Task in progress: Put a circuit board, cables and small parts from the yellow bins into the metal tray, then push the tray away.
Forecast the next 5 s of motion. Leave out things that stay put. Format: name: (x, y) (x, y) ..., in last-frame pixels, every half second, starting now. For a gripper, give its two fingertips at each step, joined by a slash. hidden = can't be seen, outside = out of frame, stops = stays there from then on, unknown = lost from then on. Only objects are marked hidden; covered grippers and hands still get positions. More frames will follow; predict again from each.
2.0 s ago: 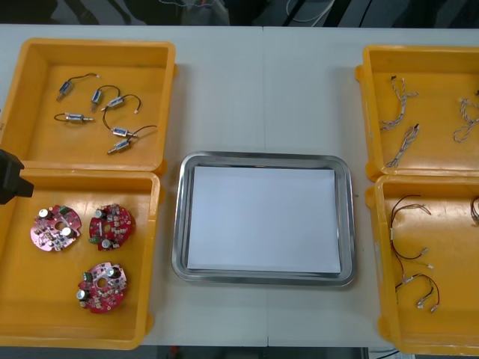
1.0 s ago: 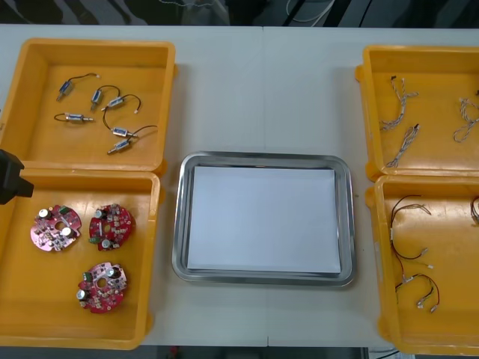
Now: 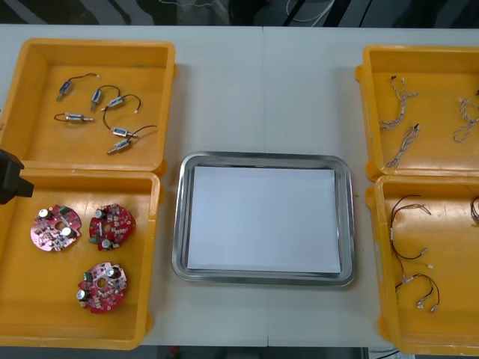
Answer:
robot's left gripper: (28, 192)/outside (28, 192)/outside (28, 192)/outside (28, 192)/outside (28, 192)/outside (35, 203)/(4, 204) (35, 206)/(3, 208) (43, 219)/(13, 221) (67, 237)/(39, 241) (85, 258)/(59, 268) (92, 267)/(66, 276)
robot's right gripper: outside outside outside outside outside outside outside outside (459, 252)/outside (437, 270)/(464, 275) (434, 285)/(461, 291)

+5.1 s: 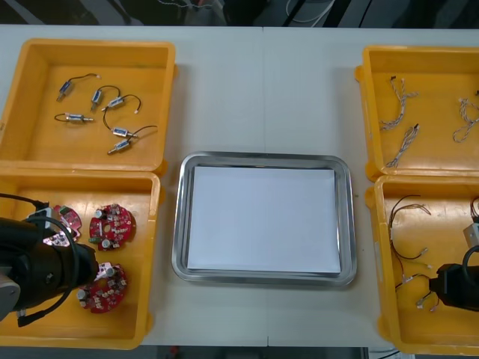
round red circuit board: (102, 287) (102, 287) (102, 287) (102, 287) (100, 290) (98, 293) (93, 284) (90, 256) (108, 238) (144, 239) (180, 241)
multicoloured cable harness: (419, 291) (419, 291) (419, 291) (419, 289) (422, 284) (426, 278) (438, 269) (459, 255) (469, 246) (470, 242) (471, 239)
robot's left gripper: (94, 268)/(68, 277) (97, 269)/(73, 278) (97, 273)/(72, 282) (97, 272)/(73, 282) (87, 276)/(83, 278) (88, 276)/(84, 278) (80, 273)/(76, 274) (80, 239)/(75, 241) (101, 206)/(96, 206) (145, 202)/(140, 202) (185, 215)/(181, 214)
robot's right gripper: (431, 286)/(458, 292) (421, 291)/(447, 298) (413, 297)/(438, 304) (422, 300)/(430, 302) (425, 300)/(427, 301) (438, 292)/(441, 293) (465, 274)/(468, 275) outside outside outside outside

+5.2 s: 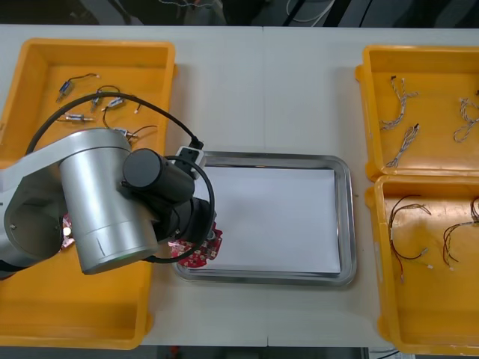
round red circuit board: (195, 242) (213, 243) (212, 245) stops
robot's left gripper: (193, 219)/(189, 218) (212, 222)/(208, 221) (213, 225)/(209, 224) (213, 229)/(209, 227) (220, 229)/(204, 225) (224, 227)/(201, 222) (215, 207)/(190, 205) (186, 181)/(160, 183) (141, 155)/(113, 160) (119, 141)/(91, 143) (119, 132)/(94, 131)

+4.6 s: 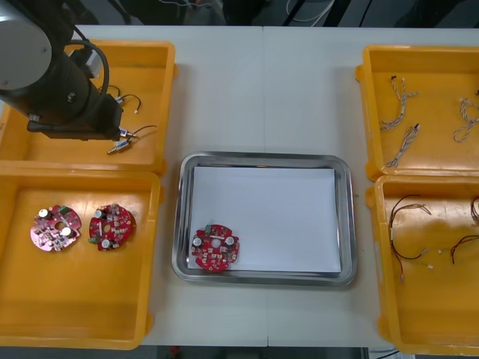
small silver solenoid with black wire: (125, 143) (125, 143) (125, 143) (125, 143) (125, 143) (125, 143) (125, 143) (124, 141) (123, 139) (121, 137) (110, 126)
robot's left gripper: (117, 139)/(90, 139) (120, 134)/(96, 130) (116, 135)/(94, 129) (112, 132)/(94, 122) (122, 138)/(104, 129) (132, 153)/(115, 142) (131, 152)/(114, 141) (132, 154)/(115, 144) (127, 151)/(121, 147) (127, 150)/(121, 146) (116, 136)/(111, 133)
robot's right gripper: outside outside outside outside (478, 232)/outside (477, 232)/outside (477, 238)/(477, 239) outside outside outside outside

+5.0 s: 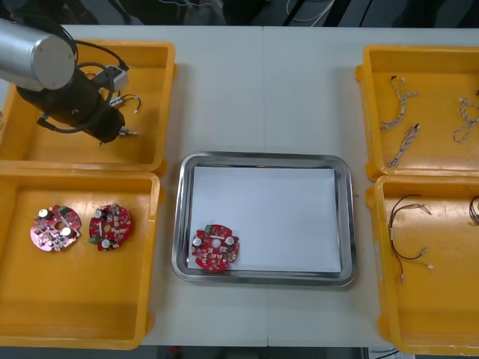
multicoloured cable harness: hidden (458, 210) (408, 213) (369, 218) (329, 222) (318, 232) (308, 240) (305, 238) stops
small silver solenoid with black wire: (110, 126) (92, 118) (70, 111) (82, 104) (95, 96) (102, 96) (109, 96) (117, 99) (144, 115) (171, 139) hidden
robot's left gripper: (116, 136)/(111, 133) (99, 129)/(93, 126) (76, 120)/(68, 117) (75, 98)/(66, 97) (103, 102)/(94, 102) (114, 102)/(105, 102) (116, 102)/(107, 102) (119, 102)/(110, 102) (150, 118)/(142, 118) (183, 149)/(174, 149) (206, 164)/(198, 164)
robot's right gripper: outside (448, 200)/(448, 200) (390, 208)/(391, 207) (329, 217)/(329, 216) (317, 223)/(317, 223) (302, 239)/(302, 238) (297, 244)/(297, 243) (295, 253)/(298, 229) (310, 252)/(314, 225) (344, 190)/(356, 164) (425, 157)/(443, 135)

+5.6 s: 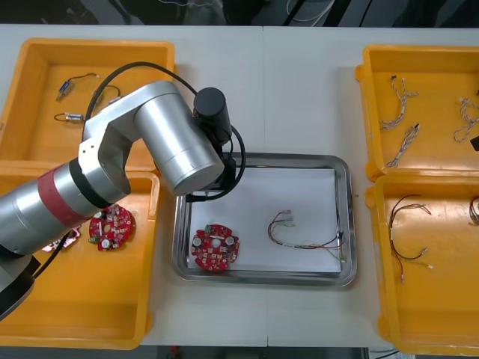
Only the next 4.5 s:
robot's left gripper: (214, 182)/(206, 182) (215, 190)/(207, 190) (223, 193)/(199, 193) (222, 188)/(199, 188) (210, 167)/(184, 171) (156, 133)/(130, 142) (130, 114)/(105, 127) (115, 103)/(95, 119) (109, 96)/(93, 114) (123, 107)/(109, 125)
robot's right gripper: (474, 146)/outside (475, 151)/outside (474, 136)/outside (457, 132)/outside (440, 124)/(466, 131) (429, 112)/(454, 119) (421, 122)/(444, 129) (415, 115)/(436, 126) (409, 124)/(429, 135) (403, 124)/(422, 135)

